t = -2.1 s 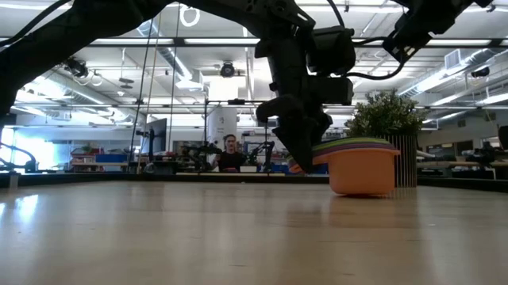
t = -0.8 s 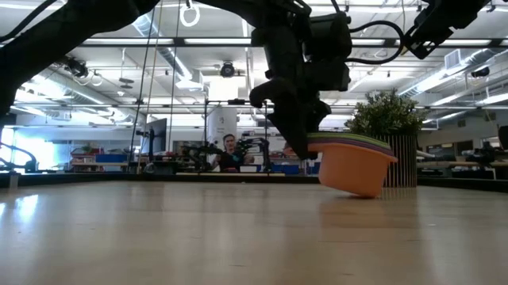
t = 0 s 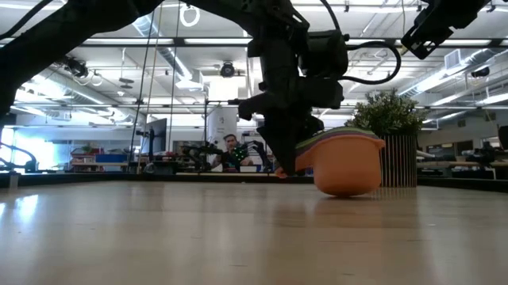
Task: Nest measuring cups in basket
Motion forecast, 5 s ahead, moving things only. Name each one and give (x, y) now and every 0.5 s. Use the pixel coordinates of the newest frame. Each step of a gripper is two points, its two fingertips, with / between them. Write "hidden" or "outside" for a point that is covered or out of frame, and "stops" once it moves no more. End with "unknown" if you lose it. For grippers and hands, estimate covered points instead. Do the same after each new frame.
stack of colorful measuring cups: (341, 162) (340, 162) (348, 160) (341, 162) (341, 160) (344, 150) (340, 127) (319, 94) (298, 67) (284, 49) (262, 34)
robot's left gripper: (299, 175)/(290, 175) (298, 176)/(290, 176) (305, 163)/(298, 163) (301, 160)/(299, 160) (302, 160)/(299, 160) (309, 157)/(307, 158) (304, 127)/(302, 128) (282, 96)/(282, 96) (259, 75)/(259, 74) (243, 61)/(243, 60) (227, 42)/(227, 41)
robot's right gripper: (422, 28)/(417, 34) (422, 28)/(417, 34) (423, 29)/(418, 35) (424, 29)/(418, 35) (423, 29)/(418, 35) (426, 39)/(421, 45) (427, 39)/(422, 45) (426, 39)/(421, 44) (428, 39)/(423, 44) (432, 38)/(427, 43) (428, 41)/(423, 46)

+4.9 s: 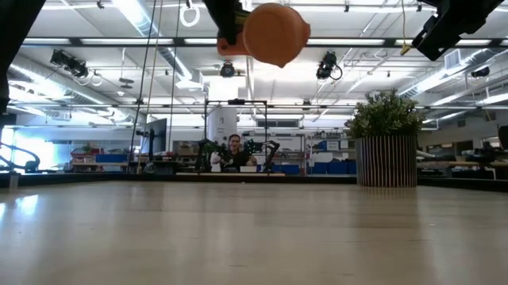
stack of colorful measuring cups: (271, 35) (230, 32) (179, 22) (124, 19) (83, 31) (58, 23) (34, 3) hidden hidden hidden hidden
robot's left gripper: (233, 47)/(232, 45) (196, 45)/(195, 44) (151, 37)/(150, 35) (96, 42)/(92, 40) (66, 65)/(61, 63) (53, 60)/(47, 57) (27, 32)/(19, 27) outside outside outside outside
robot's right gripper: (428, 41)/(423, 46) (427, 41)/(422, 46) (408, 40)/(405, 44) (382, 20)/(379, 25) (333, 18)/(331, 23) (318, 19)/(317, 24) stops

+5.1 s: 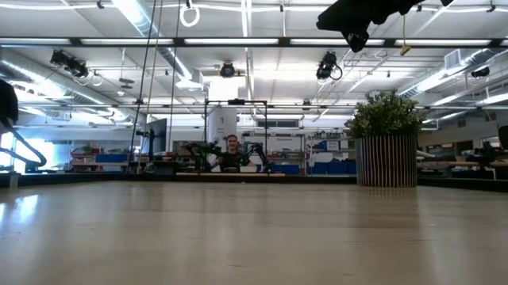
stack of colorful measuring cups: hidden hidden hidden hidden hidden hidden hidden hidden hidden (0, 67) (20, 82)
white plastic basket: hidden hidden hidden hidden hidden hidden hidden hidden hidden (0, 103) (21, 139)

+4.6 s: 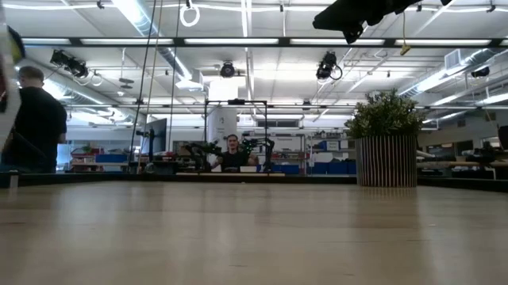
stack of colorful measuring cups: (0, 67) (25, 85) (43, 91) hidden (67, 123) (79, 139) stops
white plastic basket: (0, 103) (27, 147) (40, 162) (53, 126) (62, 147) (63, 154) stops
robot's left gripper: outside outside outside (8, 112)/outside (15, 108)/outside (16, 98)/outside (23, 84)/(10, 91) (61, 39)/(60, 36) (72, 28)/(71, 21) (40, 90)/(38, 85) (62, 106)/(57, 104)
robot's right gripper: (315, 18)/(314, 22) (315, 22)/(313, 25) (314, 24)/(313, 26) (314, 24)/(313, 26) (314, 24)/(313, 26) (314, 24)/(313, 26) (311, 9)/(310, 13) outside outside outside (209, 7)/(207, 17)

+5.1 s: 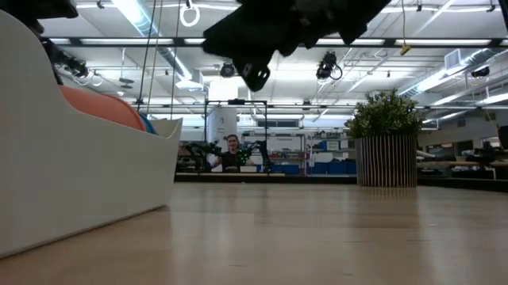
white plastic basket: (63, 154) (63, 154) (63, 154) (63, 154) (63, 154) (63, 154) (62, 154) (62, 154) (58, 154) (54, 154) (48, 150)
robot's left gripper: (68, 107)/(63, 106) (83, 104)/(75, 103) (83, 104)/(75, 104) (96, 108)/(89, 108) (92, 112)/(83, 111) (83, 137)/(72, 138) (83, 138)/(72, 139) (89, 135)/(79, 135) (98, 132)/(89, 132) (93, 131)/(83, 129) (69, 131)/(55, 127)
robot's right gripper: (204, 27)/(202, 37) (127, 16)/(129, 27) outside/(82, 3) (100, 29)/(101, 40) (81, 24)/(83, 37) (82, 50)/(85, 61) (76, 18)/(78, 31) (69, 24)/(73, 36) (61, 38)/(63, 52) (66, 95)/(70, 105) (80, 106)/(84, 113)

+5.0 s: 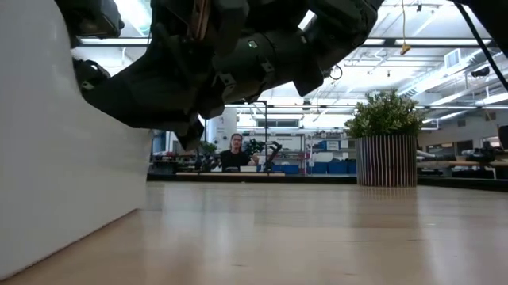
stack of colorful measuring cups: hidden (67, 99) (75, 108) (79, 115) (79, 115) (81, 115) (87, 116) (94, 117) hidden hidden hidden
white plastic basket: (48, 150) (147, 144) (147, 144) (147, 144) (147, 144) (147, 144) (147, 144) (149, 144) (155, 145) (155, 145) (160, 145)
robot's left gripper: (69, 131)/(55, 127) (72, 115)/(57, 109) (70, 118)/(56, 113) (70, 119)/(55, 114) (67, 122)/(51, 118) (54, 126)/(39, 122) (47, 120)/(30, 116) (48, 118)/(31, 114) stops
robot's right gripper: (80, 106)/(84, 113) (89, 113)/(93, 119) (116, 51)/(117, 57) (150, 21)/(145, 40) outside outside (106, 32)/(101, 52) (114, 48)/(107, 63) (105, 136)/(98, 142) (136, 101)/(127, 109) (156, 108)/(150, 116)

